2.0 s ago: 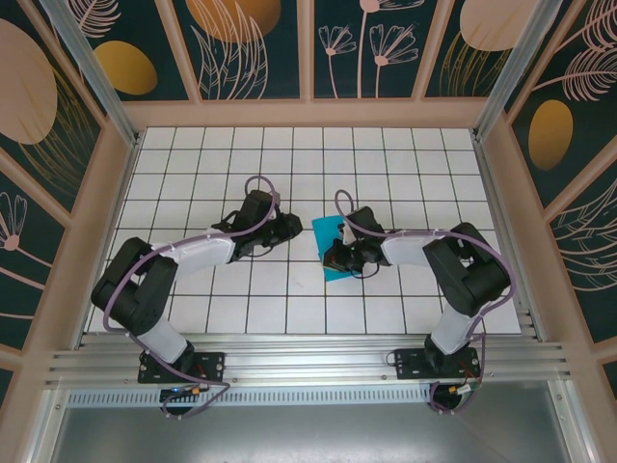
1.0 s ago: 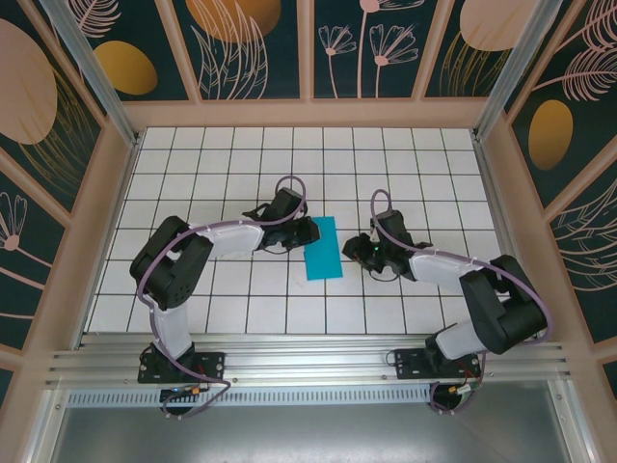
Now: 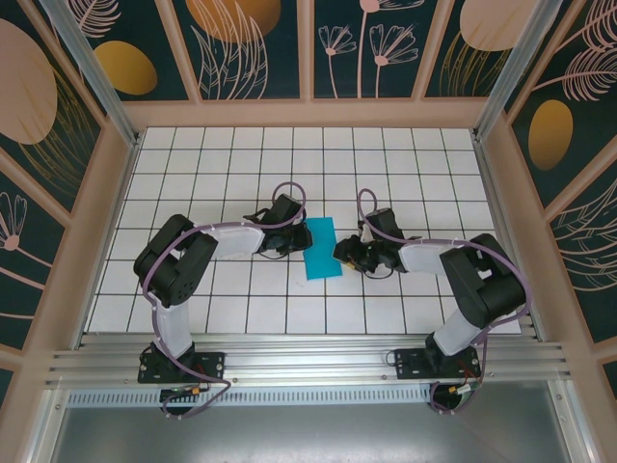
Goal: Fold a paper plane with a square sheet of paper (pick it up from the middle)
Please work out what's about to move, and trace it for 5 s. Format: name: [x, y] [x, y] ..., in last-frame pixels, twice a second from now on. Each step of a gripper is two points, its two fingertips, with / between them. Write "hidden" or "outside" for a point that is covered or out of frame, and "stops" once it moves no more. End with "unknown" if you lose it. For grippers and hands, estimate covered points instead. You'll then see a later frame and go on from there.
robot's left gripper: [305, 243]/[308, 242] [305, 243]/[309, 242] [300, 240]/[309, 240] [300, 259]/[317, 266] [314, 265]/[332, 279] [318, 263]/[322, 266] [315, 265]/[316, 266] [315, 264]/[316, 264] [313, 262]/[314, 262] [306, 255]/[307, 256] [304, 254]/[304, 254]
robot's right gripper: [334, 255]/[342, 260] [331, 245]/[337, 249] [328, 245]/[328, 245] [328, 245]/[328, 245] [327, 245]/[327, 245] [328, 246]/[328, 246] [329, 244]/[335, 249] [333, 224]/[337, 226] [322, 232]/[323, 233] stops

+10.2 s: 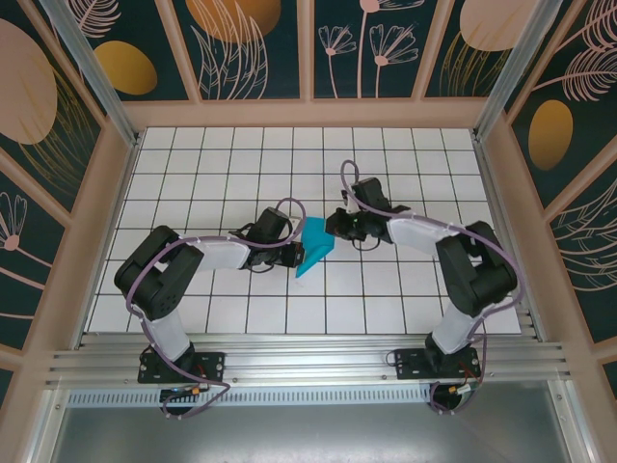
robot's right gripper: [326, 229]/[328, 230] [315, 251]/[315, 251] [316, 257]/[316, 257] [316, 255]/[317, 255] [314, 228]/[316, 229] [317, 231]/[319, 231] [317, 231]/[319, 231] [317, 231]/[319, 231] [319, 225]/[321, 226] [312, 246]/[313, 246] [311, 251]/[312, 251]

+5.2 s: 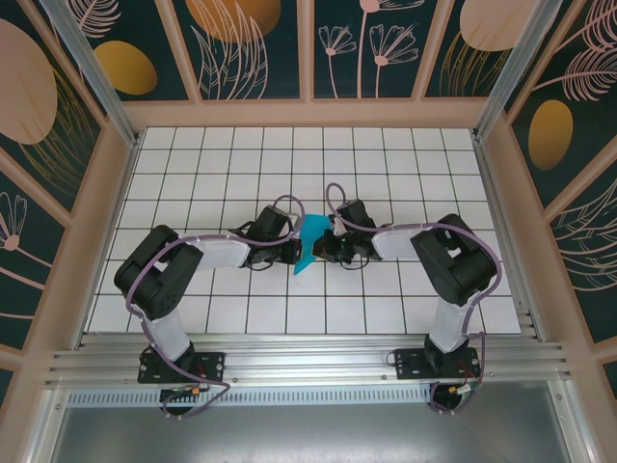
robot's right gripper: [313, 253]/[314, 254] [314, 251]/[316, 252] [318, 248]/[319, 249] [325, 242]/[327, 242] [325, 239]/[326, 240] [309, 248]/[311, 248] stops

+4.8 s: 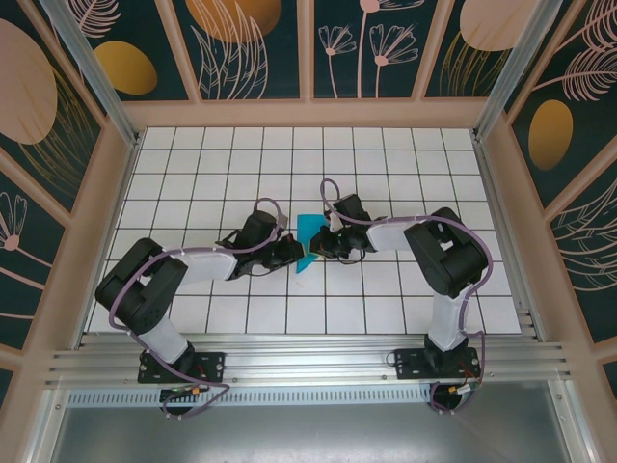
robot's left gripper: [304, 253]/[304, 253] [305, 252]/[306, 252] [307, 257]/[308, 257] [305, 262]/[306, 262] [304, 268]/[304, 267] [301, 273]/[301, 273] [295, 267]/[295, 266] [303, 263]/[303, 263] stops
robot's right gripper: [311, 250]/[312, 251] [311, 250]/[312, 251] [310, 250]/[311, 250] [310, 250]/[311, 250] [310, 250]/[312, 250] [310, 250]/[311, 250] [310, 250]/[311, 250] [309, 248]/[310, 249] [309, 240]/[311, 241] [308, 251]/[310, 252] [321, 238]/[323, 239]

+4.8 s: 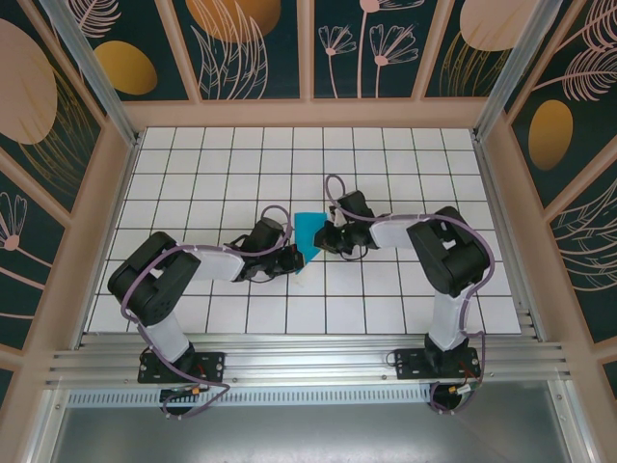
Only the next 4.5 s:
robot's left gripper: [301, 264]/[301, 264] [301, 264]/[302, 264] [301, 264]/[302, 264] [310, 251]/[310, 251] [306, 256]/[306, 256] [308, 258]/[309, 258] [301, 266]/[301, 266] [290, 264]/[290, 264] [303, 233]/[304, 233] [302, 239]/[302, 239]
robot's right gripper: [315, 244]/[317, 245] [325, 231]/[328, 232] [308, 247]/[309, 248] [309, 246]/[310, 246] [309, 245]/[311, 246] [309, 245]/[311, 246] [310, 245]/[311, 246] [309, 244]/[311, 245] [328, 234]/[336, 238] [324, 238]/[332, 242]

